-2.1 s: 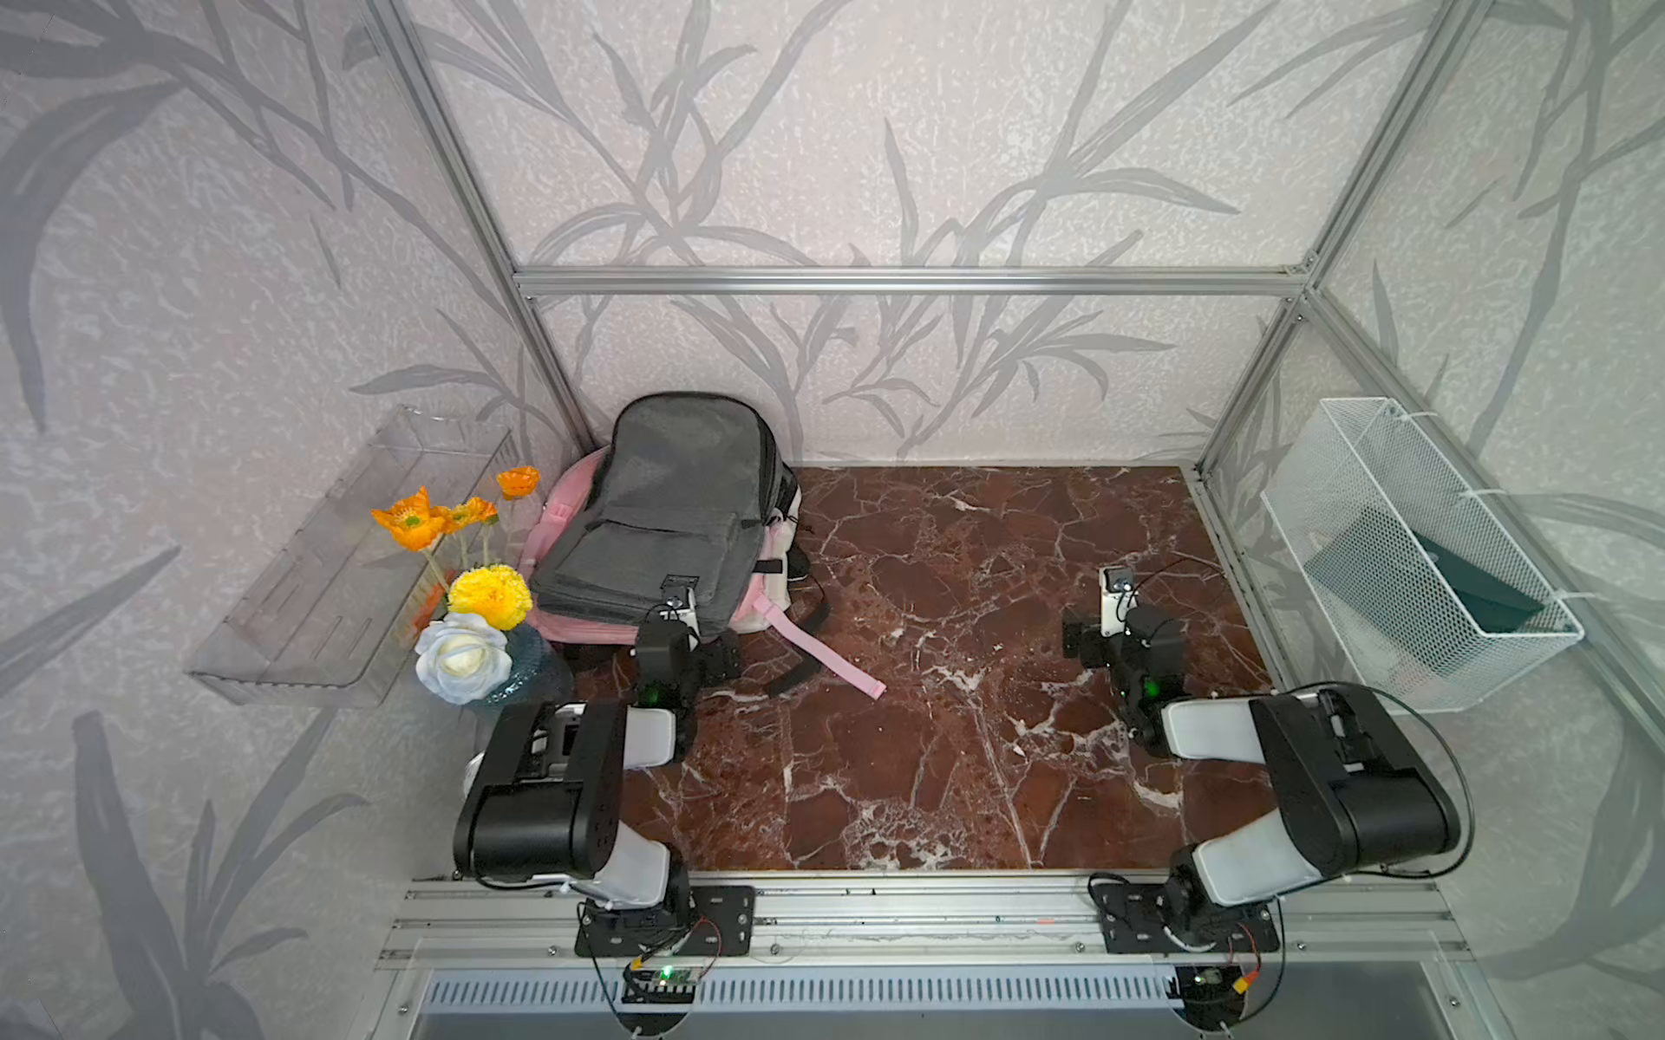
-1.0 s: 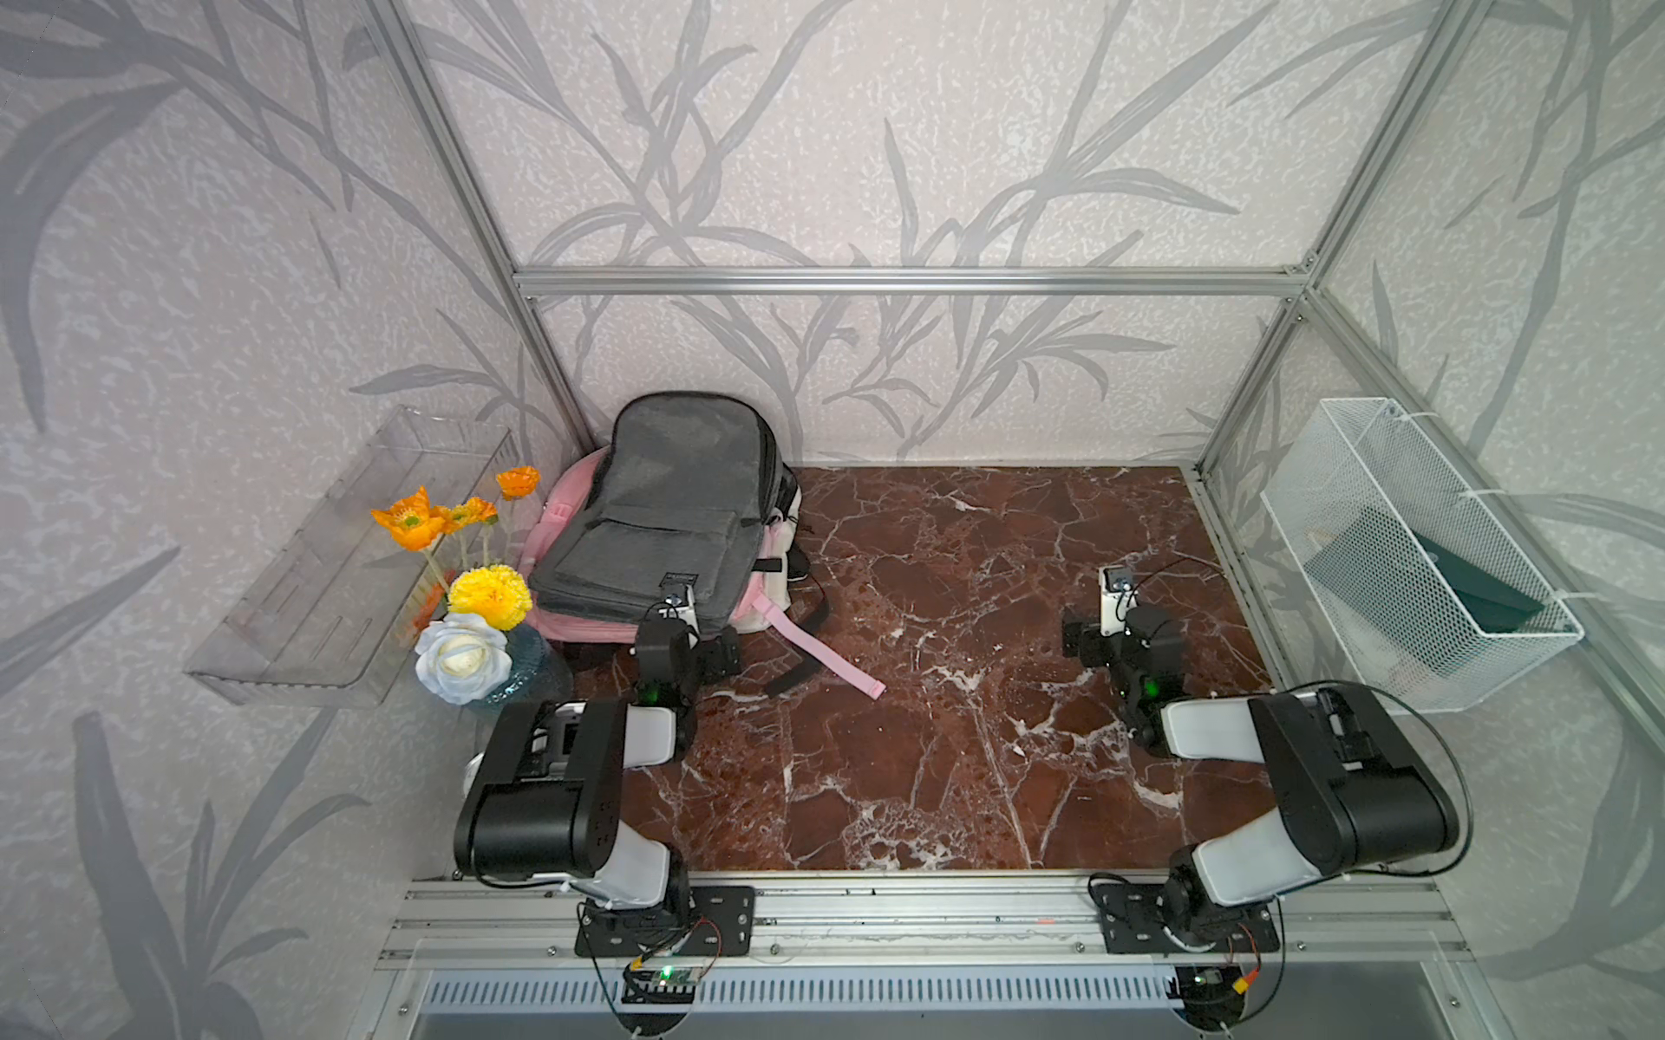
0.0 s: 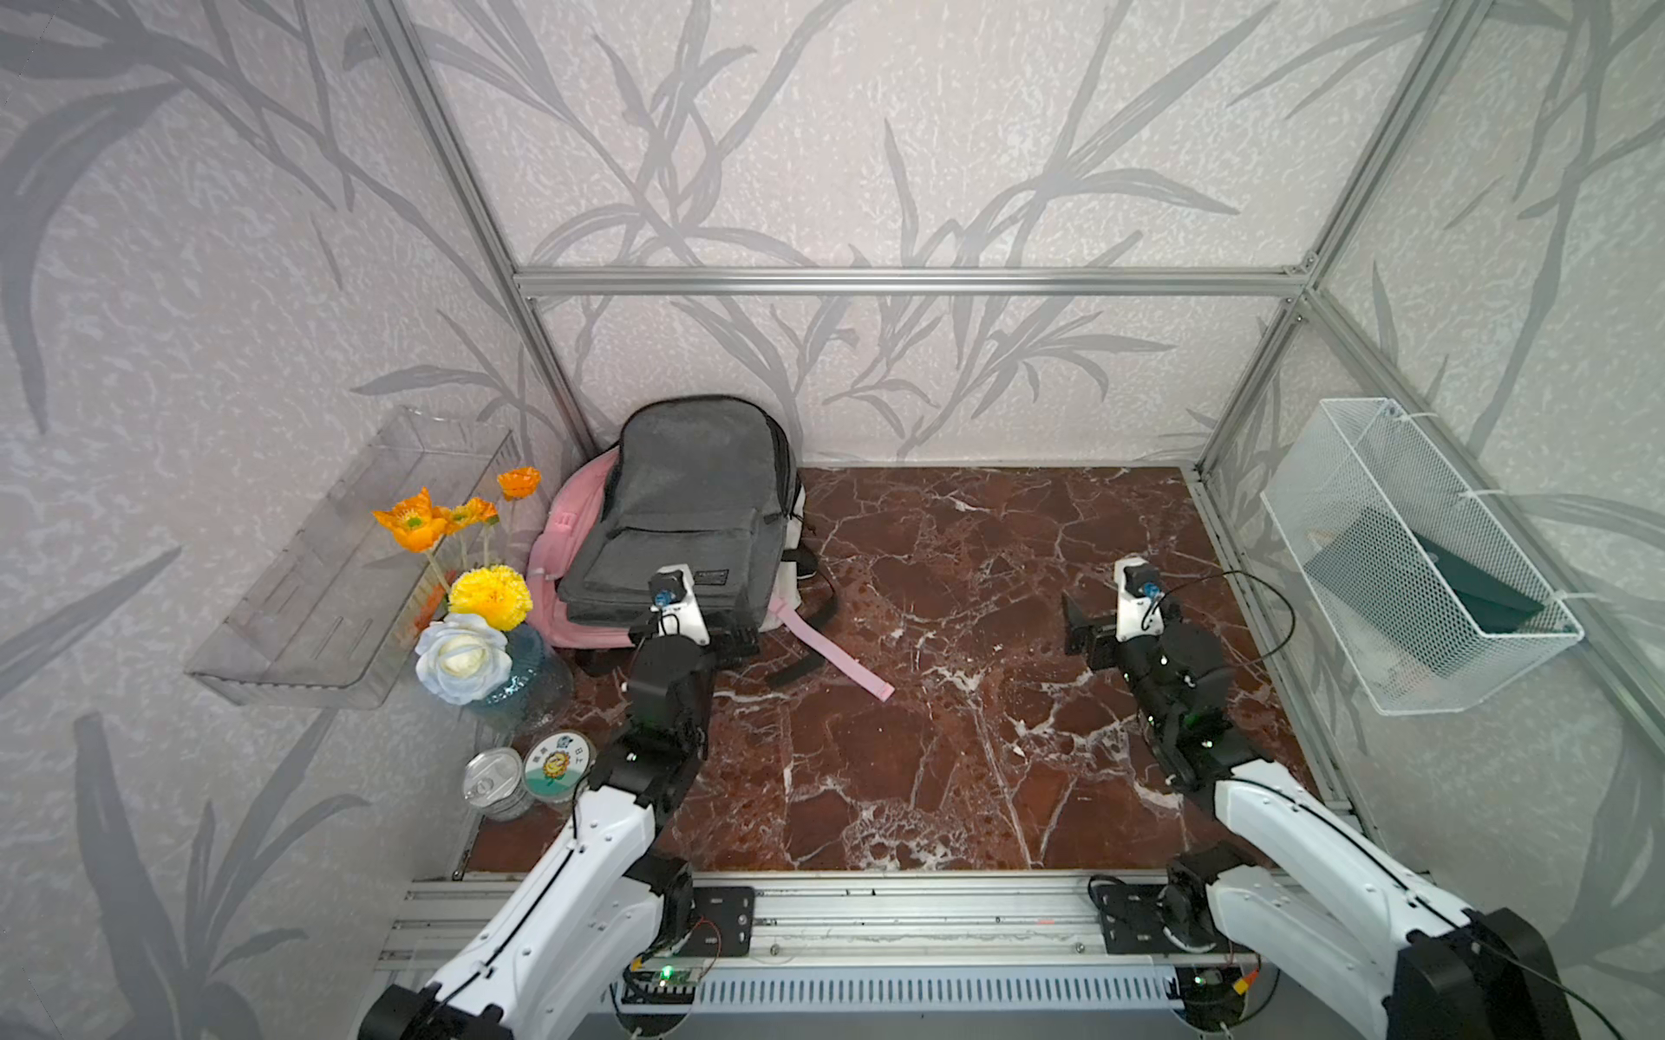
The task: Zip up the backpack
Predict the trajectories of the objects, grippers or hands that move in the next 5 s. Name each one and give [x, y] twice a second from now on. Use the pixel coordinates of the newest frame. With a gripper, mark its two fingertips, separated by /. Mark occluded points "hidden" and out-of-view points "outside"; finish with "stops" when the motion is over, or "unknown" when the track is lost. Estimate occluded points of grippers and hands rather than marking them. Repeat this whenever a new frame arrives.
grey backpack: [684, 512] [684, 512] [682, 512] [682, 512] [710, 509] [810, 508] [951, 538] [973, 556] [973, 556] [988, 558] [1003, 583]
robot's left gripper: [672, 600]/[742, 591] [680, 563]/[737, 532] [758, 509]/[814, 506] [768, 512]/[798, 515] [785, 509]/[788, 510] [906, 506]/[909, 508] [1008, 545]/[1012, 547] [974, 549]/[1032, 569] [839, 490]/[894, 487] [869, 526]/[904, 522] [903, 600]/[931, 597]
robot's right gripper: [1065, 595]/[1132, 583] [1097, 588]/[1155, 610] [1066, 614]/[1122, 634] [1042, 604]/[1097, 616] [1040, 602]/[1095, 613] [1062, 602]/[1120, 617] [1081, 607]/[1143, 625] [1064, 613]/[1122, 632] [987, 626]/[1034, 645] [979, 615]/[1019, 637] [1039, 620]/[1084, 641]

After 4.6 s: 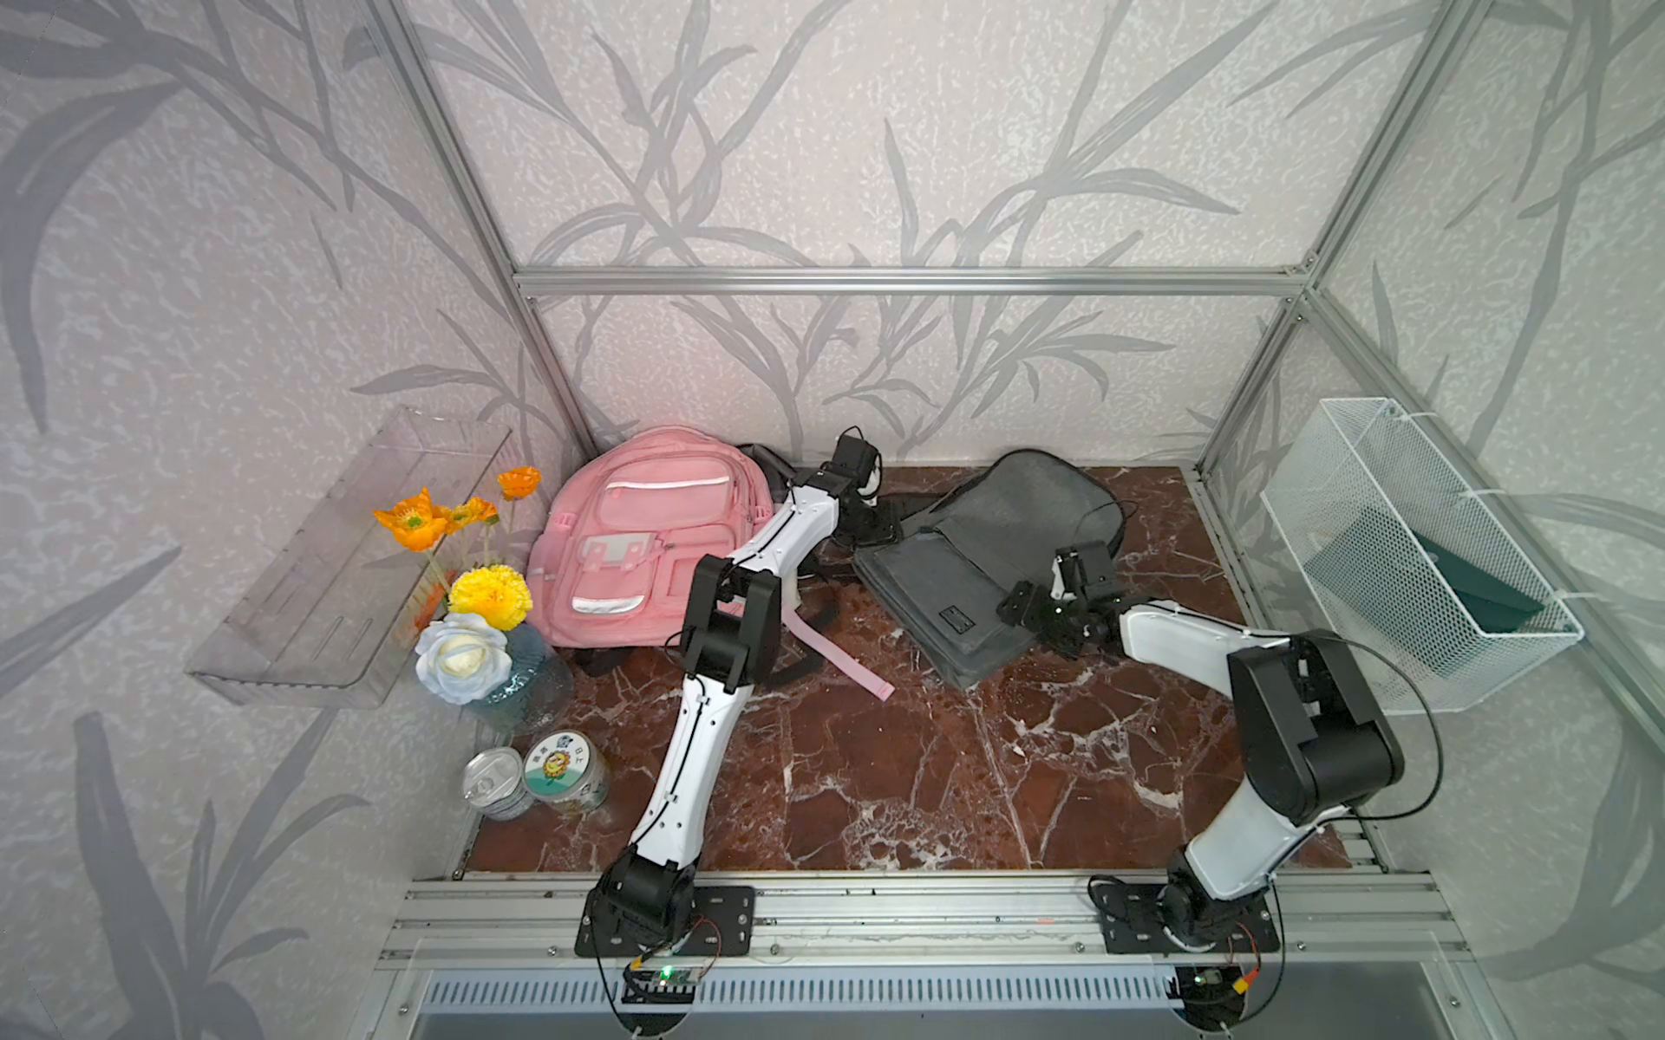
grey backpack: [991, 559] [1005, 589] [1020, 619] [1028, 624] [1041, 632] [1044, 633] [1047, 634] [1048, 634] [1044, 633] stops
robot's left gripper: [876, 541]/[906, 537] [909, 618]/[936, 615] [914, 611]/[949, 603] [926, 609]/[954, 603] [950, 661]/[961, 658] [959, 661]/[965, 659] [960, 661]/[965, 659] [959, 661]/[964, 659] [951, 662]/[952, 662] [945, 661]/[946, 661] [939, 659]/[939, 658]
robot's right gripper: [995, 609]/[1034, 633] [1048, 620]/[1095, 640] [1061, 618]/[1125, 635] [1013, 661]/[1073, 667] [1029, 643]/[1083, 660] [981, 634]/[1018, 637] [973, 651]/[992, 652] [977, 654]/[983, 654] [989, 650]/[991, 650] [1000, 653]/[1002, 653] [1010, 650]/[1012, 650]

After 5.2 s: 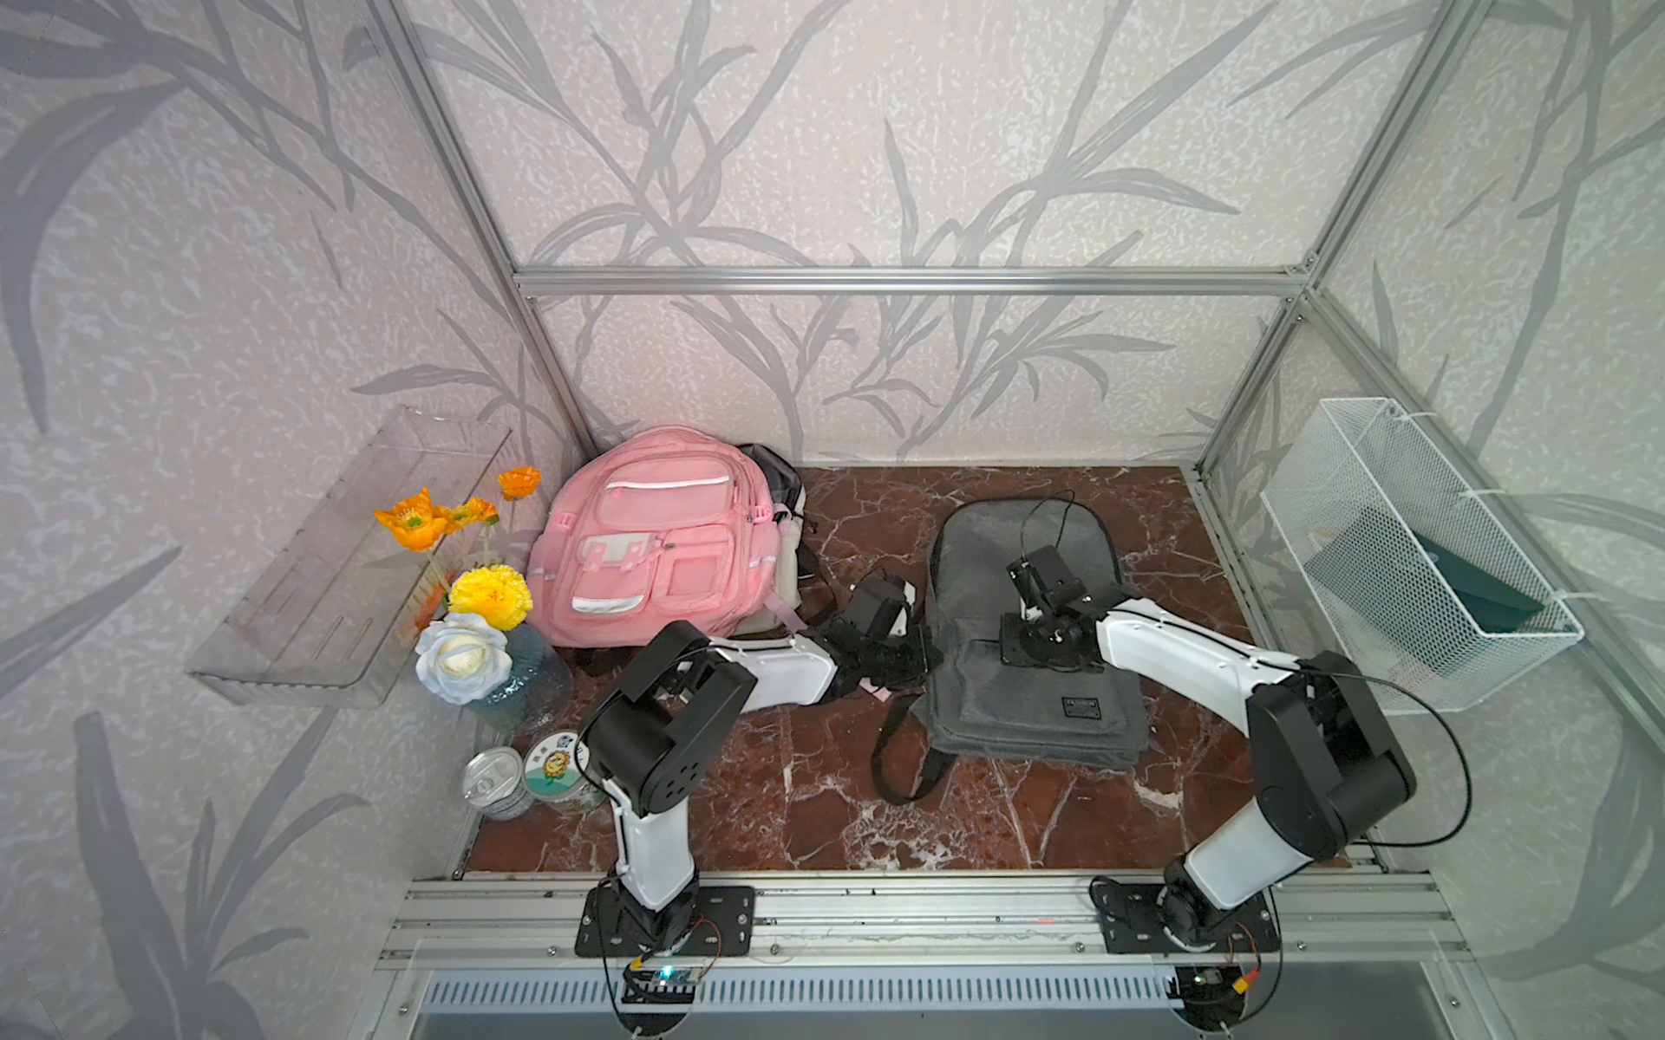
grey backpack: [1030, 632] [1022, 632] [1012, 627] [1003, 624] [989, 616] [980, 601] [984, 605] [991, 613] [1000, 618] [1010, 605] [1016, 606]
robot's left gripper: [937, 658]/[938, 657] [929, 653]/[930, 653] [916, 646]/[917, 646] [907, 638]/[907, 638] [897, 633]/[898, 633] [890, 616]/[890, 615] [895, 591]/[900, 590] [908, 572]/[949, 573] [875, 650]/[928, 650] [881, 657]/[920, 650] [867, 573]/[904, 563]
robot's right gripper: [1012, 648]/[1014, 648] [1029, 647]/[1031, 647] [1060, 644]/[1062, 644] [1078, 643]/[1080, 644] [1066, 646]/[1087, 653] [1087, 630]/[1127, 649] [1030, 670]/[1066, 686] [1011, 679]/[1056, 690] [1059, 612]/[1106, 627] [1033, 631]/[1072, 642] [965, 665]/[1001, 672]

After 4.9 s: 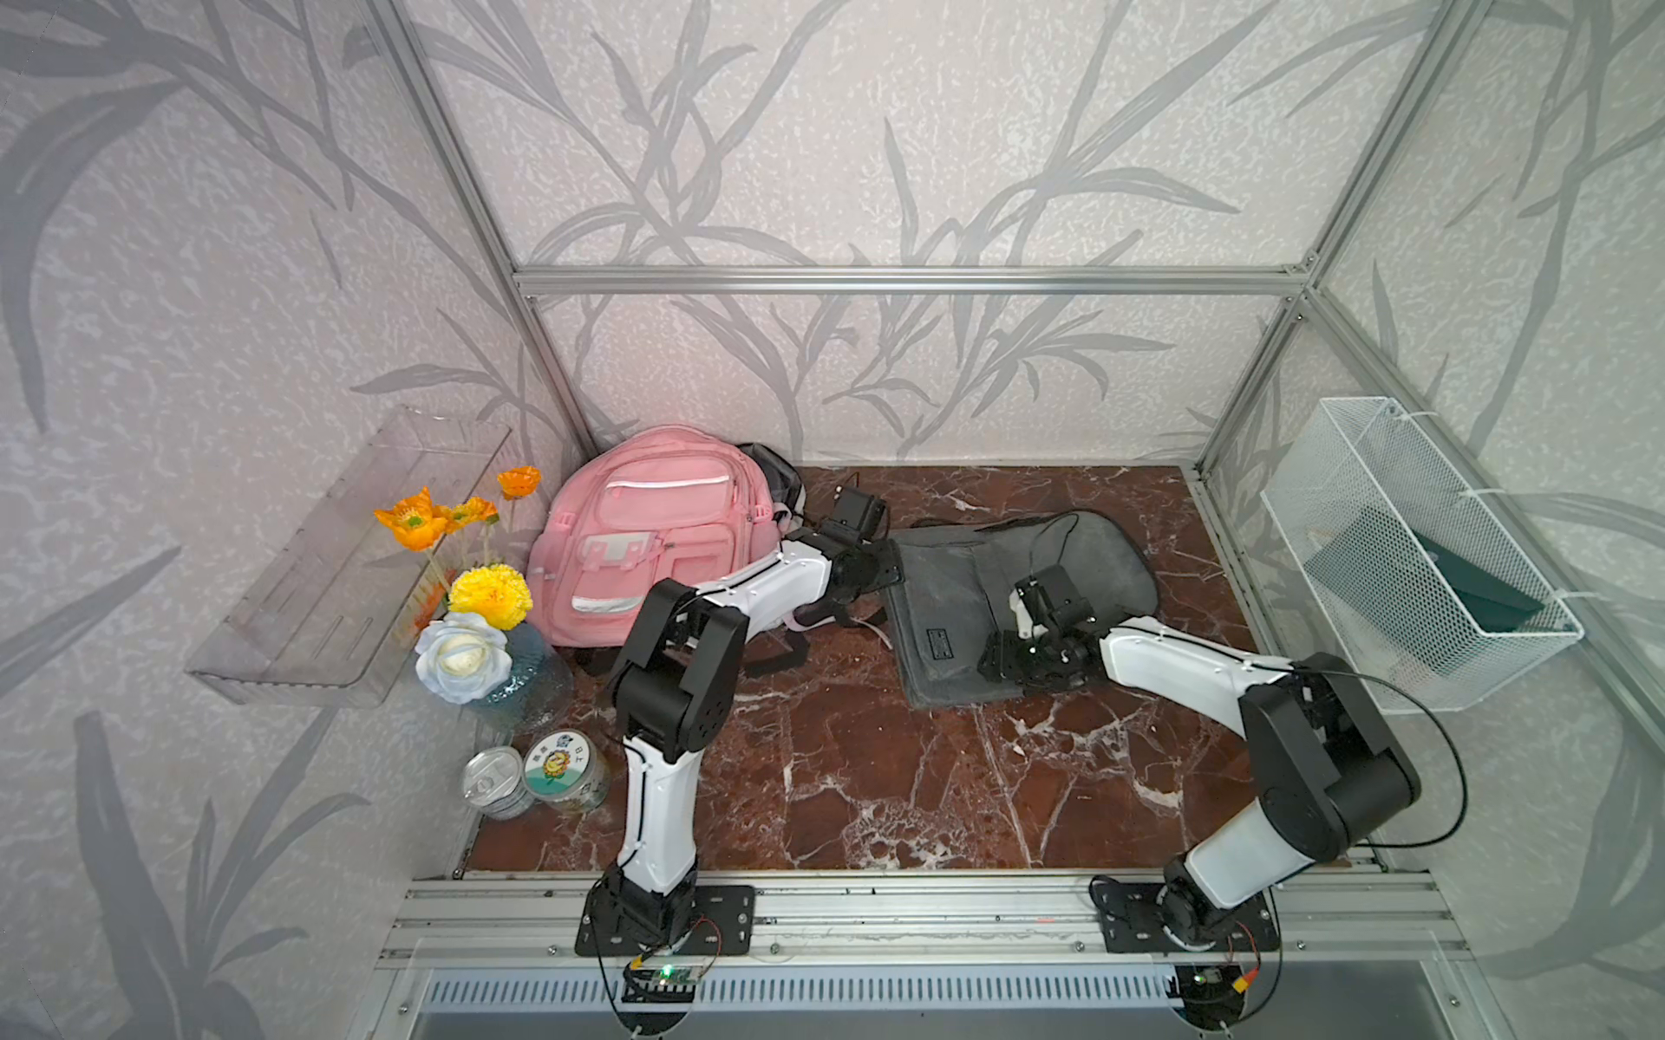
grey backpack: [1015, 606] [1022, 608] [1017, 608] [1017, 608] [1017, 607] [1017, 606] [1013, 604] [1005, 601] [995, 596] [994, 585] [985, 575]
robot's left gripper: [868, 582]/[902, 572] [858, 620]/[908, 612] [894, 667]/[932, 660] [904, 664]/[927, 660] [905, 665]/[924, 661] [902, 663]/[919, 659] [900, 661]/[917, 658] [895, 651]/[899, 650] [880, 639]/[882, 638] [879, 612]/[885, 611] [863, 605]/[908, 592]
robot's right gripper: [978, 667]/[1014, 675] [1012, 645]/[1051, 651] [1016, 687]/[1054, 693] [1011, 677]/[1051, 686] [1020, 687]/[1048, 692] [1037, 702]/[1047, 704] [1024, 699]/[1036, 702] [1040, 688]/[1042, 688] [1074, 674]/[1076, 674] [1060, 679]/[1062, 679] [1014, 694]/[1016, 694]

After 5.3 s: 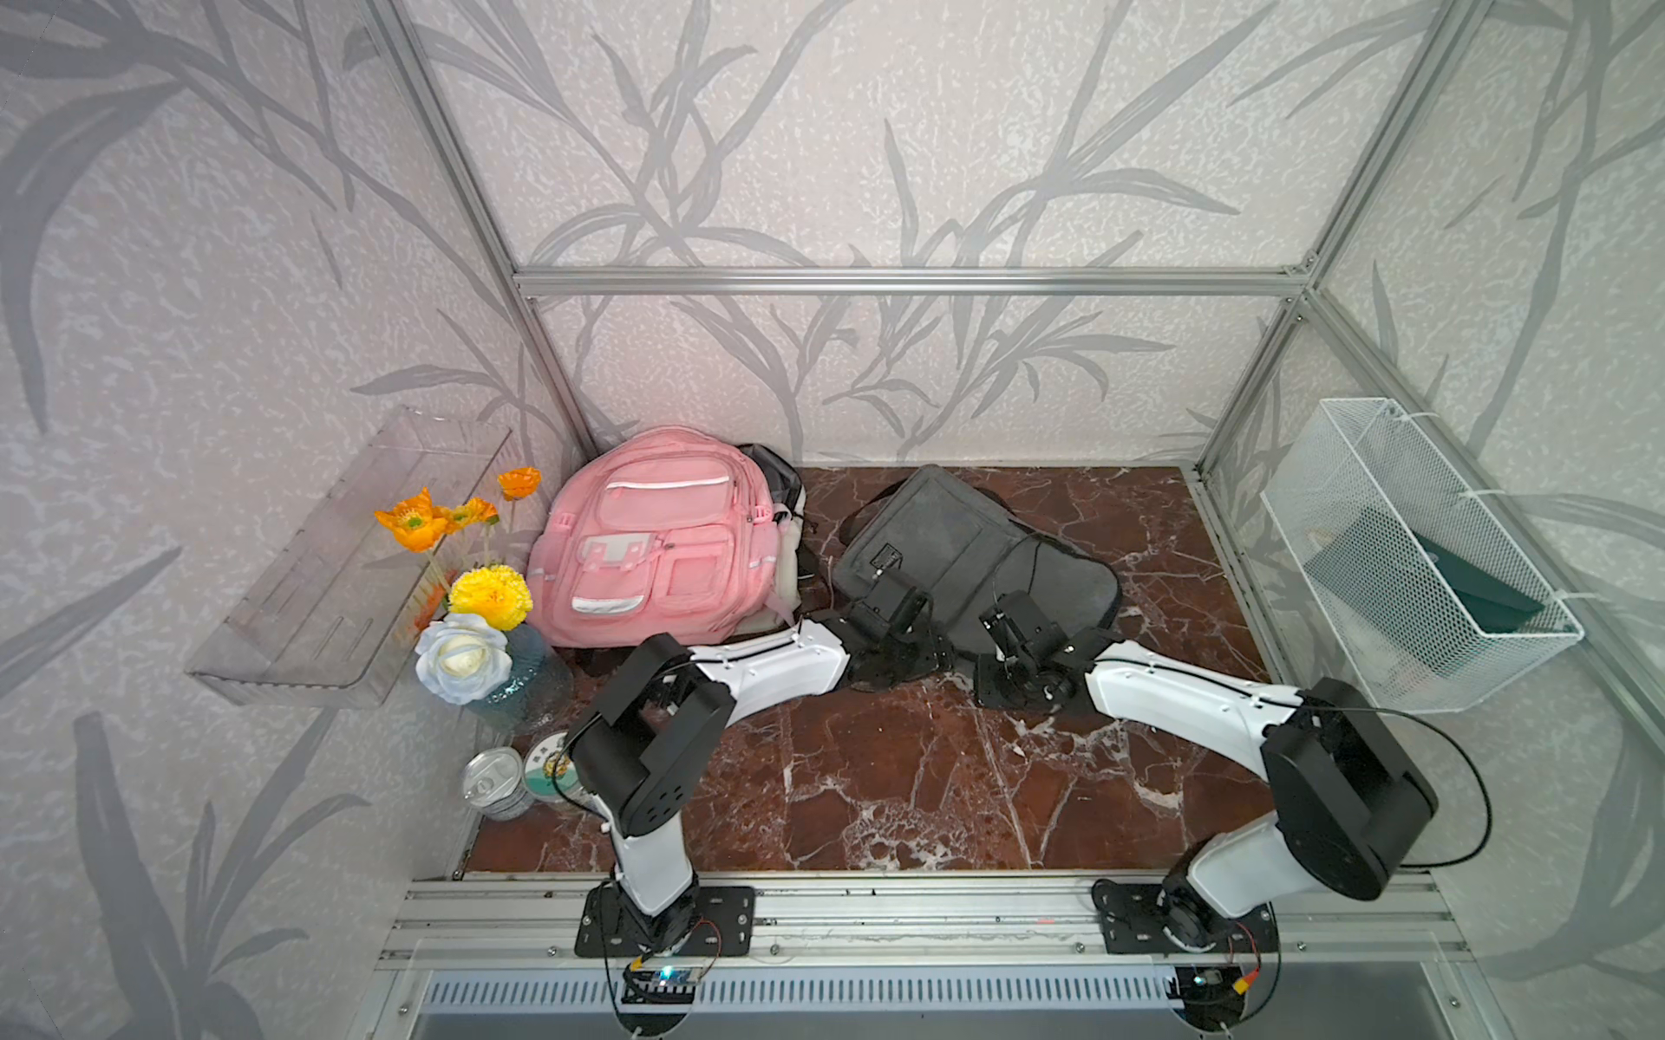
grey backpack: [973, 569] [968, 569] [960, 569] [959, 568] [946, 564] [944, 565] [939, 569] [947, 569] [1007, 575] stops
robot's left gripper: [910, 668]/[953, 654] [918, 673]/[952, 653] [925, 662]/[947, 645] [921, 645]/[923, 644] [892, 630]/[902, 624] [893, 664]/[926, 642] [920, 650]/[925, 647] [922, 637]/[924, 636] [896, 613]/[924, 599] [904, 643]/[934, 627] [904, 626]/[907, 625]
robot's right gripper: [980, 689]/[982, 690] [962, 693]/[965, 693] [949, 699]/[951, 699] [961, 694]/[963, 694] [978, 693]/[980, 693] [947, 698]/[949, 698] [949, 694]/[951, 693] [1012, 684]/[1014, 684] [961, 699]/[963, 699] [932, 691]/[934, 691] [955, 688]/[957, 688]

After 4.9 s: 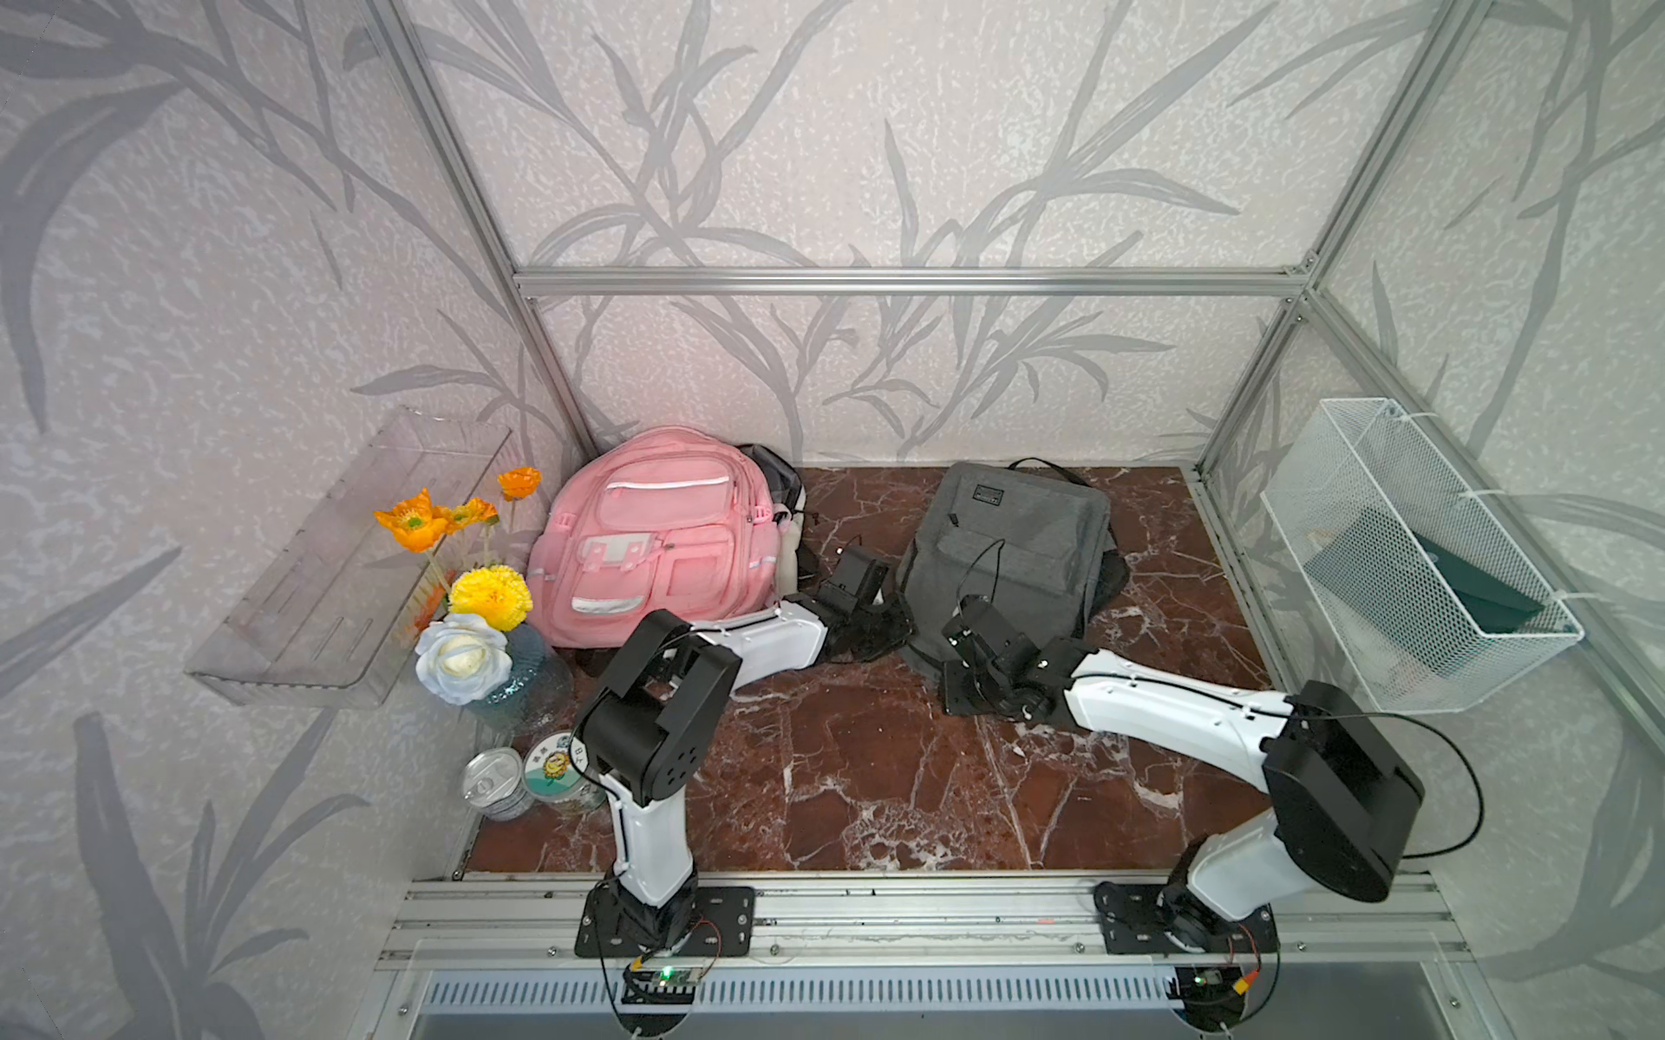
grey backpack: [1007, 575] [996, 564] [996, 564] [1000, 567] [1001, 569] [999, 569] [997, 579] [1005, 598] [1037, 614] [1078, 634] [1094, 632]
robot's left gripper: [910, 631]/[913, 629] [886, 594]/[890, 592] [883, 624]/[917, 605] [906, 641]/[921, 633] [909, 632]/[912, 629] [910, 631]/[912, 630] [923, 643]/[925, 642] [916, 639]/[918, 639] [938, 549]/[941, 548] [907, 560]/[947, 549] [953, 611]/[983, 602]
robot's right gripper: [945, 691]/[947, 691] [1005, 684]/[1007, 684] [953, 683]/[955, 683] [941, 684]/[943, 684] [997, 674]/[999, 674] [1010, 667]/[1013, 668] [1036, 594]/[1082, 605] [1015, 563]/[1052, 575] [1045, 644]/[1085, 660] [1028, 625]/[1069, 633] [1026, 632]/[1066, 644]

